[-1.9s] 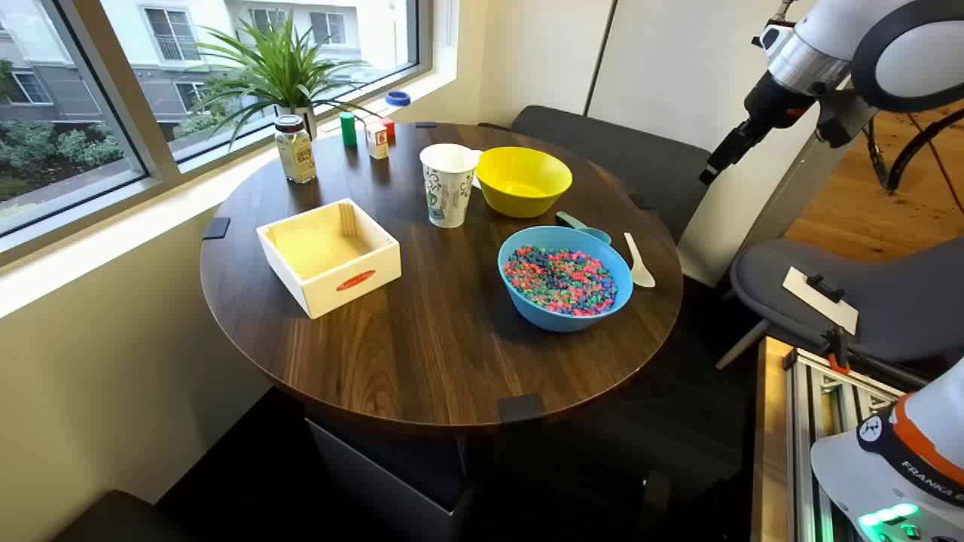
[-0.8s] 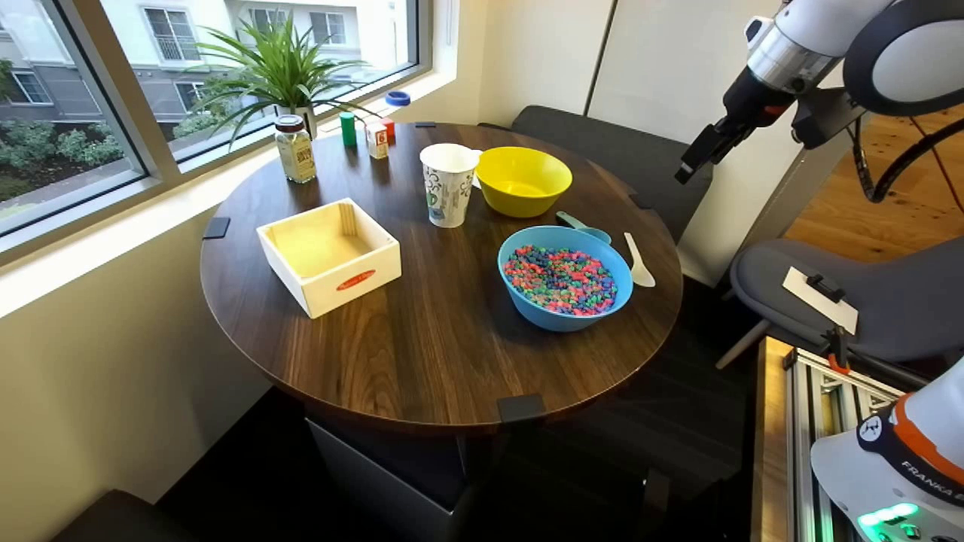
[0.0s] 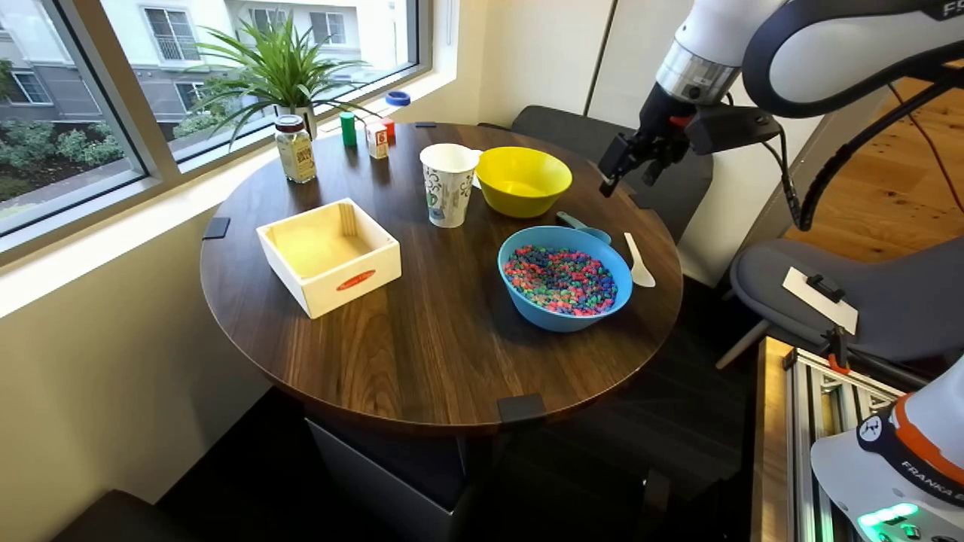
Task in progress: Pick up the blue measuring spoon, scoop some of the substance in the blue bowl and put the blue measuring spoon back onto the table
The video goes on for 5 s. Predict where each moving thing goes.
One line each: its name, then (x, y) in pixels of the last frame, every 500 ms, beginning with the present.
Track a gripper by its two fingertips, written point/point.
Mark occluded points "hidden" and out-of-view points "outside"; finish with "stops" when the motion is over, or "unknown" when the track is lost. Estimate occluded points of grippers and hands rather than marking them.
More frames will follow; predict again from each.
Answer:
blue measuring spoon: (584, 230) (584, 230) (584, 230) (584, 230) (584, 230) (584, 230) (586, 230) (590, 231) (622, 215) (625, 200) (616, 196)
gripper: (644, 183)/(606, 194) (623, 203)/(582, 214) (616, 209)/(576, 221) (609, 211)/(568, 220) (602, 215)/(564, 223) (585, 225)/(569, 229) (580, 226)/(568, 228) (578, 227)/(567, 230) (614, 203)/(602, 209) (627, 177)/(614, 184) (603, 173)/(588, 180)

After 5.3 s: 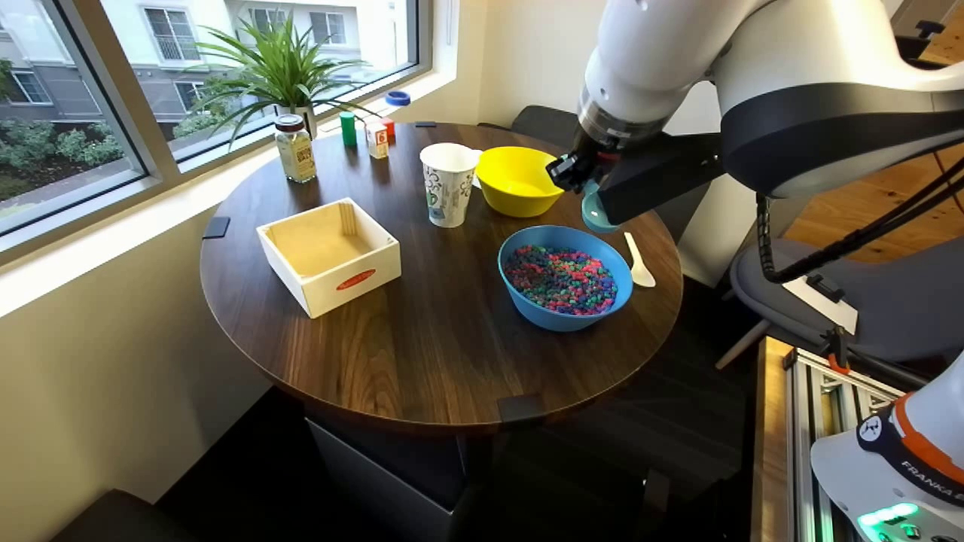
blue measuring spoon: (598, 203) (597, 203) (582, 222) (566, 241) hidden hidden hidden (526, 223) hidden hidden hidden
gripper: (591, 178)/(576, 185) (589, 176)/(574, 183) (567, 180)/(552, 188) (559, 202)/(543, 211) (558, 189)/(542, 198) (537, 199)/(522, 208) (538, 212)/(523, 221) (545, 218)/(529, 226) (538, 221)/(522, 229) (534, 224)/(517, 230) (532, 226)/(515, 232)

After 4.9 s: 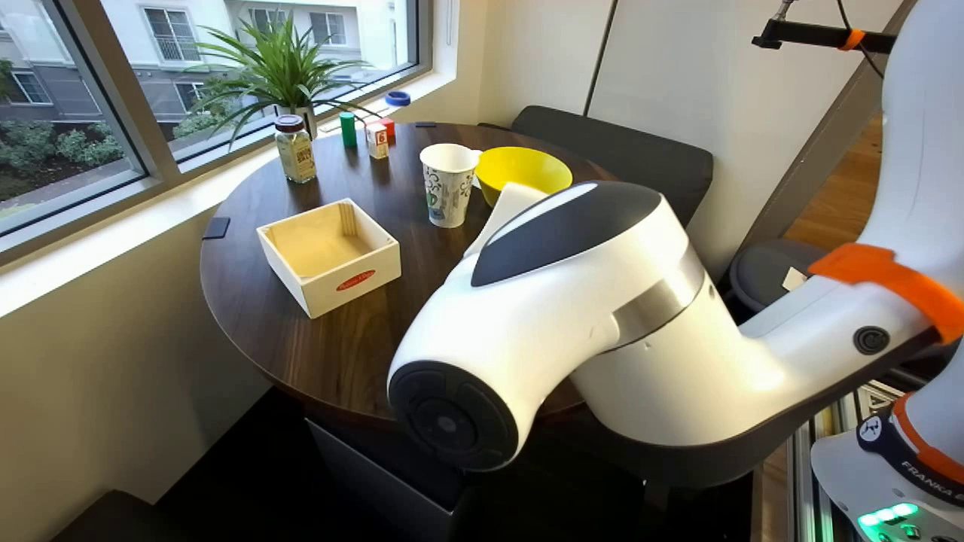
blue measuring spoon: hidden hidden hidden hidden (496, 271) (508, 254) (549, 226) (583, 210) (594, 202) (592, 206) (586, 214)
gripper: (535, 225)/(518, 231) (520, 231)/(503, 237) (508, 235)/(490, 241) (499, 238)/(481, 242) (495, 237)/(477, 241) (504, 226)/(486, 229) (547, 201)/(529, 203) (586, 184)/(570, 186) (590, 183)/(574, 185) (601, 181)/(586, 182) (590, 197)/(575, 198)

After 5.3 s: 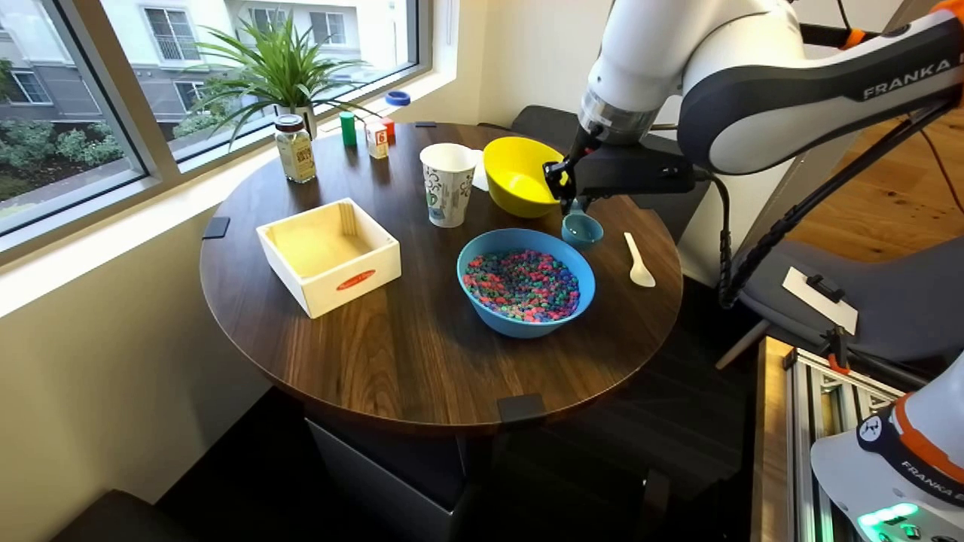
blue measuring spoon: (581, 220) (574, 227) (572, 220) (569, 217) (571, 217) (581, 226) (590, 235) (589, 243) stops
gripper: (580, 208)/(565, 209) (572, 219)/(558, 219) (572, 212)/(557, 211) (570, 208)/(555, 207) (571, 209)/(556, 208) (587, 220)/(572, 219) (591, 226)/(576, 226) (588, 231)/(574, 232) (594, 233)/(569, 234) (614, 224)/(562, 229) (637, 201)/(582, 206)

